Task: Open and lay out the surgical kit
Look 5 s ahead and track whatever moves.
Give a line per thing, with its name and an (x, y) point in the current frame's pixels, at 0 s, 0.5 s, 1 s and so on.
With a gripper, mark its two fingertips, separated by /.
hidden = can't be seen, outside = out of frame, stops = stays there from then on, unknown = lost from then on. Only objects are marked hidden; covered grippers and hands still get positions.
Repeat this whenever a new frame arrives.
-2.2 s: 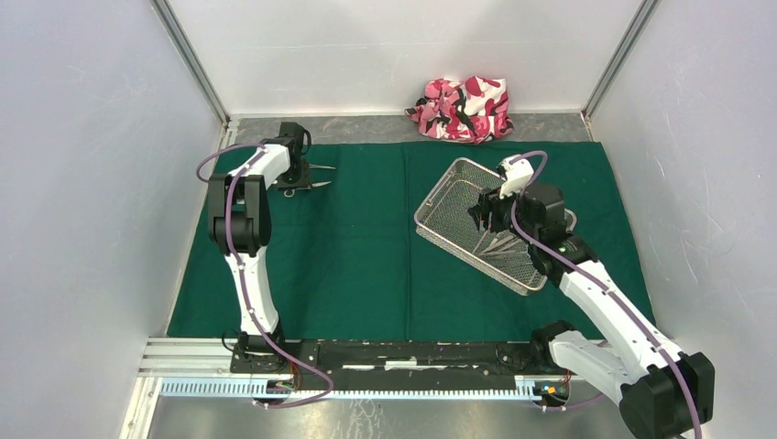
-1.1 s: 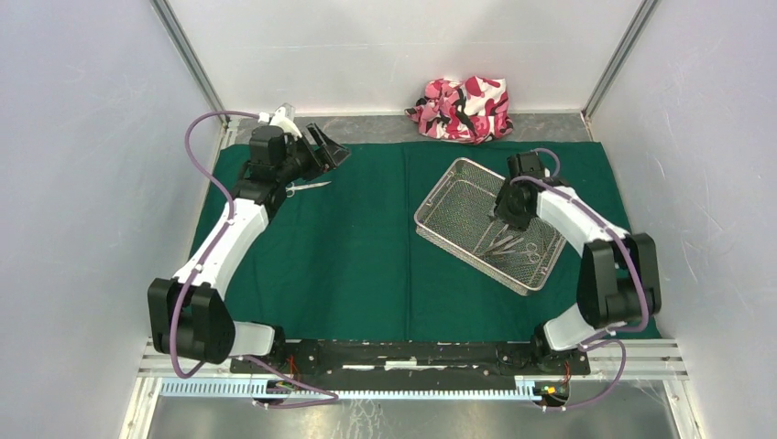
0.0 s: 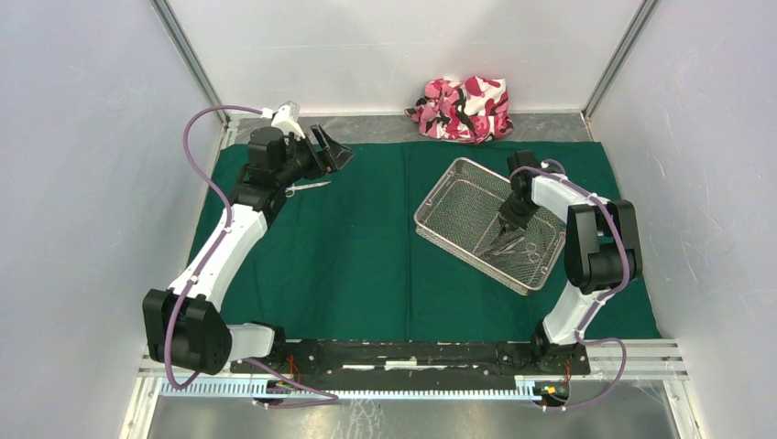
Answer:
curved steel scissors: (507, 243) (507, 240) (500, 209) (490, 193) (476, 202) (433, 204) (366, 201) (299, 198) (295, 197) (298, 192) (323, 183)
robot's left gripper: (332, 158)/(353, 152) (333, 160)/(354, 155) (394, 193)/(408, 190) (467, 184)/(483, 185) (484, 178)/(486, 178) (341, 168)/(341, 168) (281, 193)/(281, 193) (279, 192)/(279, 192) (280, 194)/(280, 193) (283, 191)/(283, 191) (314, 163)/(314, 163)
robot's right gripper: (505, 229)/(505, 230) (505, 227)/(505, 227) (501, 201)/(501, 201) (487, 192)/(487, 192) (478, 194)/(478, 194) (467, 202)/(491, 193) (464, 207)/(487, 197) (463, 210)/(486, 200) (463, 214)/(485, 203) (462, 215)/(484, 204) (420, 227)/(436, 217)

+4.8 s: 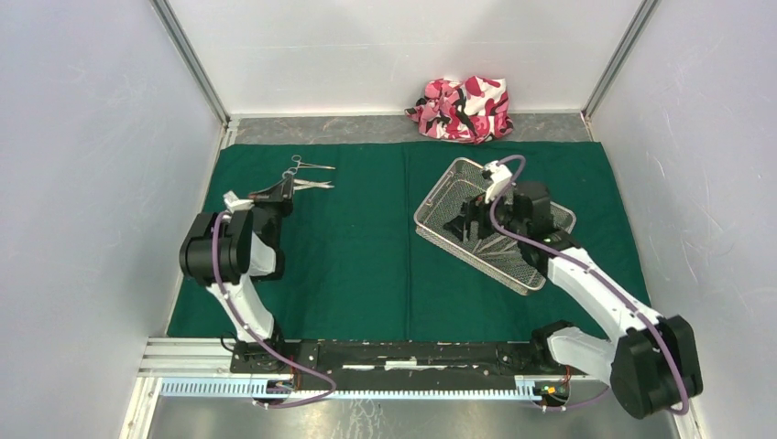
curved steel scissors: (305, 182) (364, 186) (365, 190) (367, 194) (368, 199) (350, 205) (343, 205) (337, 206) (319, 195) (302, 184) (301, 184)
robot's left gripper: (292, 175)/(292, 175) (352, 168)/(352, 168) (350, 173)/(350, 173) (339, 179)/(342, 172) (315, 214)/(333, 197) (349, 211)/(352, 199) (348, 212)/(350, 203) (347, 207)/(347, 207) (308, 189)/(308, 189) (302, 182)/(302, 182) (301, 182)/(301, 182)
robot's right gripper: (443, 225)/(463, 214) (388, 212)/(399, 200) (375, 208)/(378, 204) (377, 204)/(377, 204) (386, 211)/(386, 211) (368, 220)/(368, 220) (363, 218)/(363, 218) (360, 220)/(360, 220) (407, 191)/(423, 183) (432, 211)/(447, 203) (436, 215)/(451, 207)

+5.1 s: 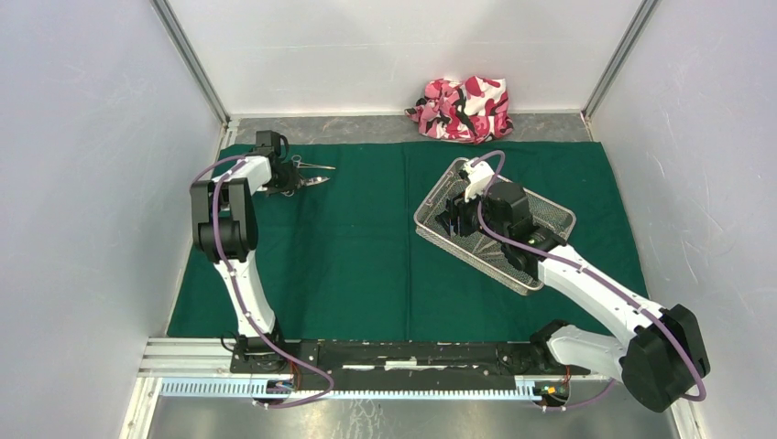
robot's left gripper: (302, 182)/(302, 182) (306, 183)/(306, 182) (307, 186)/(306, 178) (305, 190)/(303, 171) (327, 185)/(344, 161) (339, 178)/(364, 174) (345, 183)/(376, 188) (342, 183)/(373, 187) (340, 183)/(372, 187) (339, 183)/(371, 187) (334, 181)/(366, 183)
robot's right gripper: (436, 216)/(450, 208) (435, 215)/(449, 208) (435, 216)/(448, 209) (435, 217)/(447, 210) (459, 223)/(481, 215) (502, 228)/(524, 236) (518, 239)/(533, 251) (522, 246)/(533, 257) (522, 260)/(523, 261) (523, 256)/(523, 257) (524, 235)/(524, 235)

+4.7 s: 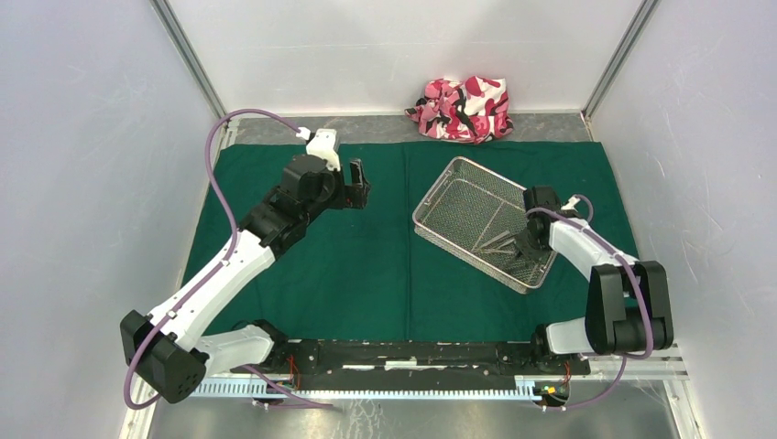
straight steel scissors: (517, 251) (520, 239) (508, 207) (492, 203) (485, 214) (404, 196) (310, 196) (301, 200) stops
robot's left gripper: (336, 182)/(368, 185) (341, 184)/(371, 187) (406, 208)/(424, 212) (476, 225)/(491, 229) (490, 223)/(490, 223) (415, 209)/(415, 209) (320, 191)/(320, 191) (310, 205)/(310, 205) (306, 200)/(306, 200) (311, 198)/(311, 198) (313, 199)/(312, 195)
robot's right gripper: (521, 252)/(522, 253) (524, 224)/(525, 224) (510, 197)/(511, 197) (492, 200)/(492, 200) (488, 202)/(489, 203) (475, 203)/(493, 200) (473, 207)/(491, 204) (473, 212)/(490, 210) stops

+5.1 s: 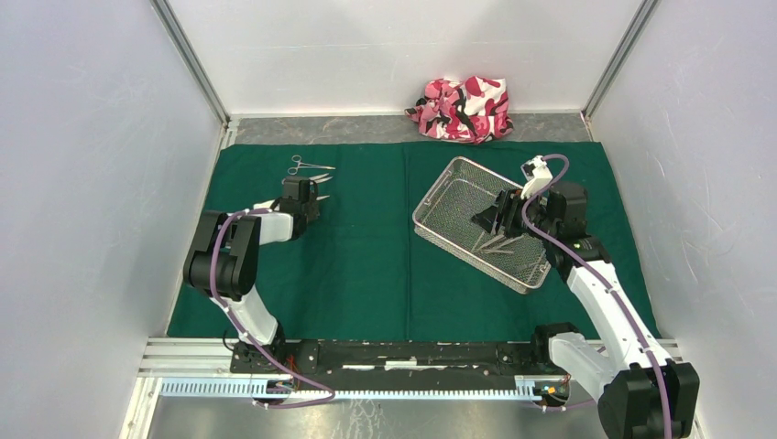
robot's left gripper: (314, 200)/(313, 195) (313, 202)/(309, 185) (312, 166)/(329, 151) (337, 181)/(366, 187) (336, 189)/(369, 203) (339, 196)/(373, 212) stops
robot's right gripper: (472, 217)/(489, 215) (474, 217)/(491, 216) (492, 227)/(514, 228) (502, 228)/(523, 235) (510, 212)/(531, 219) (487, 232)/(511, 236) (478, 218)/(502, 222) (484, 234)/(509, 239) (485, 216)/(510, 219) (529, 229)/(546, 232) (532, 237)/(544, 239)

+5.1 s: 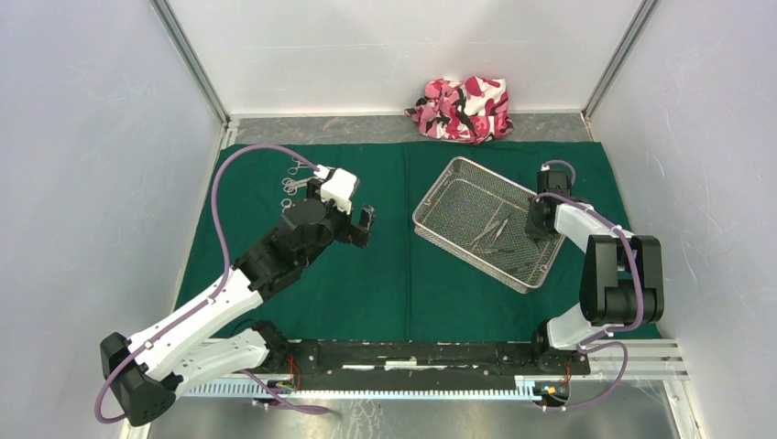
slim steel scalpel handle: (490, 227) (493, 225) (490, 220) (452, 226) (443, 232) (416, 231) (331, 225) (301, 227) (303, 216) stops
robot's left gripper: (340, 198)/(374, 215) (344, 200)/(377, 217) (390, 216)/(413, 223) (447, 238)/(457, 245) (444, 234)/(449, 237) (425, 229)/(425, 229) (310, 221)/(310, 221) (300, 229)/(300, 229) (306, 217)/(306, 217) (302, 222)/(302, 218) (299, 225)/(299, 216)
robot's right gripper: (533, 236)/(537, 237) (531, 222)/(531, 222) (493, 211)/(493, 211) (449, 221)/(449, 221) (443, 224)/(443, 224) (439, 222)/(446, 220) (453, 223)/(466, 222) (457, 222)/(470, 221) stops

